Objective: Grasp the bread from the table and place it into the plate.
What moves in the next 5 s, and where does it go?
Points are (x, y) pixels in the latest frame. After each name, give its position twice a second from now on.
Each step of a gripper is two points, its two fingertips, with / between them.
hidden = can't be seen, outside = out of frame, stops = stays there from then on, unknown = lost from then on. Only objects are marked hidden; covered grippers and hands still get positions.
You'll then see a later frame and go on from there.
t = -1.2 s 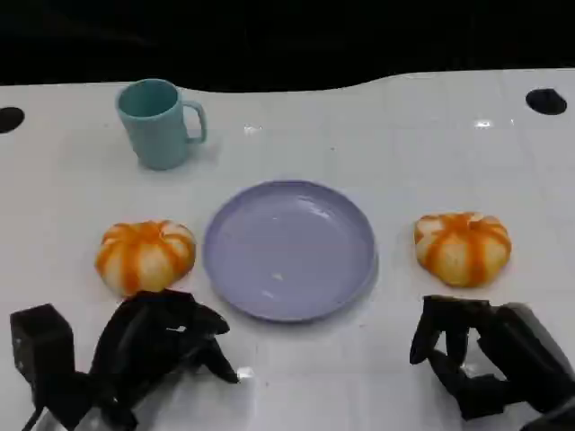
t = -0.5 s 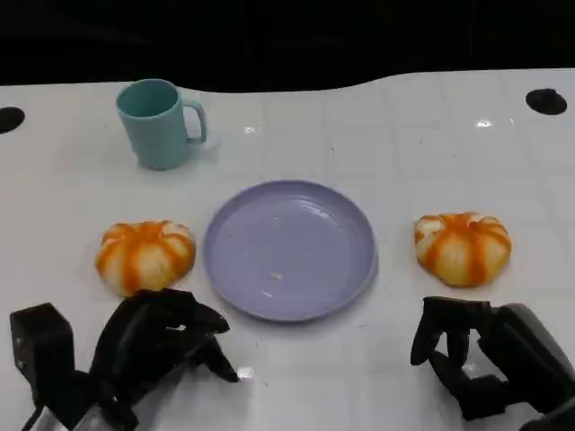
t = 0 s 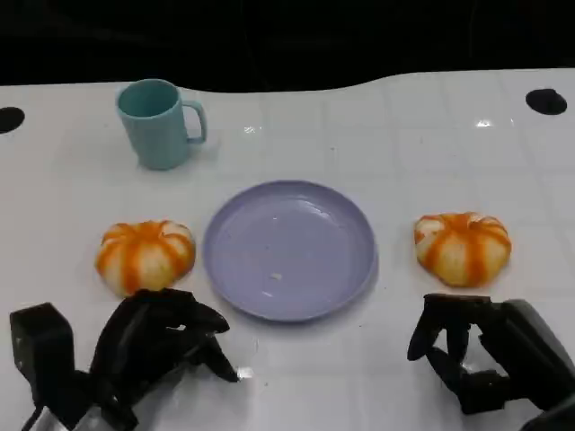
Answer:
orange-striped bread roll: (463, 249) (463, 249) (463, 249) (463, 249) (463, 249) (464, 247) (466, 242) (454, 214) (392, 194) (339, 208) (310, 235)
right gripper: (428, 350)/(411, 358) (421, 318)/(395, 291) (456, 280)/(429, 208) (464, 291)/(431, 200) (458, 290)/(424, 205) (451, 282)/(423, 214) (438, 271)/(420, 226) (423, 252)/(411, 215) (366, 235)/(354, 201) (321, 249)/(300, 214) (299, 270)/(266, 223)

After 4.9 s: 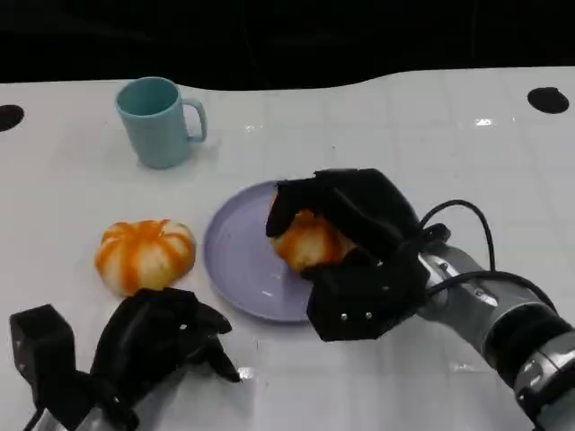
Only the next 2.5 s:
orange-striped bread roll: (314, 232) (293, 247) (287, 245) stops
right gripper: (302, 273)/(270, 234) (290, 258)/(256, 186) (305, 258)/(269, 173) (345, 283)/(312, 219) (410, 320)/(386, 311) (444, 342)/(425, 356)

